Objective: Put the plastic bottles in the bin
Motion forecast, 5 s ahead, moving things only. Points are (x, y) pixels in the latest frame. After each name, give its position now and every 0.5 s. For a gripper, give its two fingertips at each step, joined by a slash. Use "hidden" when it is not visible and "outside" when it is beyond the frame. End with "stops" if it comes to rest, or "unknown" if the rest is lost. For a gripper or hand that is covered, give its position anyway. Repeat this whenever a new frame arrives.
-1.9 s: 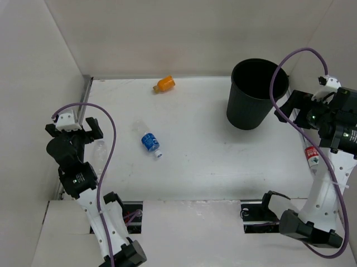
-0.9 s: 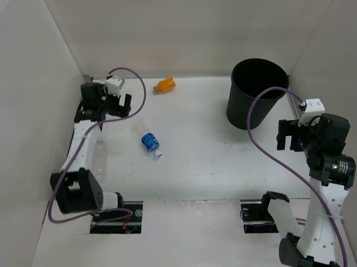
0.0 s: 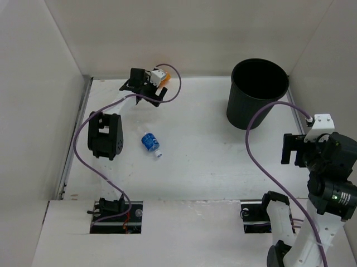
orange bottle: (162, 81) (163, 82) (165, 85) (165, 91) (174, 81) (207, 104) (230, 115) (238, 112) (256, 89) (267, 77) (258, 92)
robot's left gripper: (149, 91)/(161, 101) (150, 73)/(161, 84) (160, 79)/(170, 90) (164, 85)/(170, 92) (157, 69)/(166, 74) (213, 111)/(217, 119) (241, 120)/(244, 128) (239, 114)/(244, 125) (189, 83)/(199, 92) (146, 104)/(161, 116) (119, 121)/(138, 130)
robot's right gripper: (284, 147)/(312, 147) (295, 143)/(327, 142) (311, 130)/(352, 133) (300, 129)/(339, 128) (273, 130)/(297, 127) (247, 123)/(259, 115) (241, 115)/(247, 105) (240, 113)/(243, 106) (243, 86)/(255, 82) (261, 65)/(285, 65) (257, 64)/(284, 60)

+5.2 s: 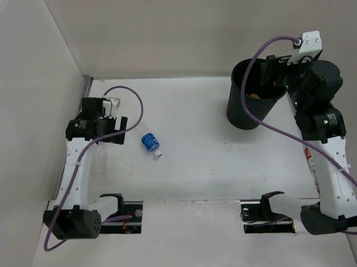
clear unlabelled bottle: (100, 160) (100, 160) (100, 160) (111, 138) (171, 88) (228, 85) (234, 79) (230, 74) (232, 76) (240, 79) (264, 60)
robot's left gripper: (100, 135)/(122, 139) (94, 161)/(115, 157) (90, 162)/(109, 158) (108, 144)/(116, 143) (187, 86)/(194, 90) (226, 89)/(230, 94) (233, 85)/(236, 90) (222, 76)/(226, 79) (234, 83)/(238, 87) (228, 81)/(237, 89) (160, 83)/(173, 94)
robot's right gripper: (263, 63)/(291, 59) (266, 64)/(296, 57) (281, 49)/(316, 39) (264, 56)/(294, 47) (234, 71)/(247, 67) (246, 69)/(256, 64) (243, 65)/(254, 62) (250, 58)/(261, 56) (231, 67)/(242, 62) (229, 68)/(237, 64) (261, 41)/(274, 41)

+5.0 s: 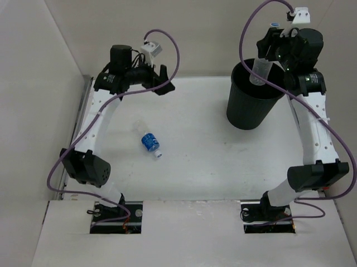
clear unlabelled bottle: (265, 57) (256, 86) hidden hidden hidden hidden hidden hidden hidden hidden hidden
blue-label bottle: (147, 138) (147, 138) (147, 138) (147, 138) (151, 131) (177, 91) (221, 79) (234, 78) (236, 77) (240, 65) (261, 44)
robot's left gripper: (162, 79)/(175, 88) (156, 96)/(168, 114) (145, 114)/(142, 135) (152, 136)/(141, 152) (156, 139)/(147, 149) (180, 94)/(183, 106) (222, 63)/(226, 62) (247, 65)/(250, 65) (249, 64)/(252, 64) (227, 50)/(233, 52) (118, 41)/(132, 41)
robot's right gripper: (258, 42)/(271, 41) (254, 50)/(278, 49) (278, 66)/(309, 58) (284, 85)/(314, 77) (285, 95)/(315, 87) (255, 104)/(272, 102) (240, 105)/(244, 96) (230, 103)/(232, 94) (224, 93)/(226, 87) (230, 80)/(233, 77) (250, 51)/(263, 51)

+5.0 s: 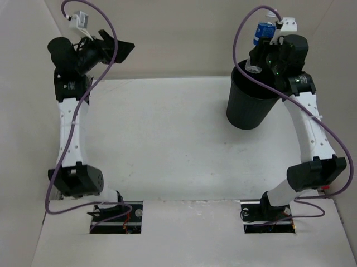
blue-label bottle: (262, 43) (254, 79) (252, 88) stops
red-label bottle: (316, 162) hidden (316, 162) (316, 162) (316, 162) (316, 162) (316, 162) (316, 162) (315, 156) (315, 150) (311, 107)
robot's left gripper: (118, 43)/(132, 44) (109, 73)/(129, 80) (108, 85)/(129, 93) (109, 89)/(129, 98) (112, 89)/(132, 99) (111, 88)/(131, 97) (106, 76)/(128, 86) (102, 78)/(123, 87) (99, 79)/(121, 88) (98, 79)/(120, 87) (100, 89)/(121, 97)
robot's right gripper: (251, 52)/(264, 52) (252, 64)/(275, 64) (286, 104)/(314, 103) (293, 166)/(318, 166) (310, 167)/(336, 169) (316, 167)/(341, 166) (308, 167)/(330, 162) (308, 171)/(328, 167) (316, 169)/(323, 168) (314, 159)/(324, 156) (311, 121)/(322, 116)

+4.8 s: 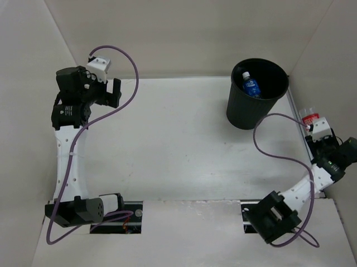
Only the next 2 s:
blue-label bottle: (252, 88) (251, 88) (246, 83) (245, 83) (248, 82)
red-label bottle: (315, 131) (299, 76) (265, 65) (259, 62) (263, 72)
black bin: (257, 93) (256, 93) (249, 88) stops
robot's left gripper: (99, 85)/(120, 93) (99, 91)/(121, 99) (88, 96)/(112, 102) (82, 99)/(106, 103) (80, 100)/(104, 103)
robot's right gripper: (314, 141)/(325, 138) (296, 82)/(308, 77) (263, 74)/(272, 72) (255, 65)/(264, 63) (250, 84)/(268, 82)

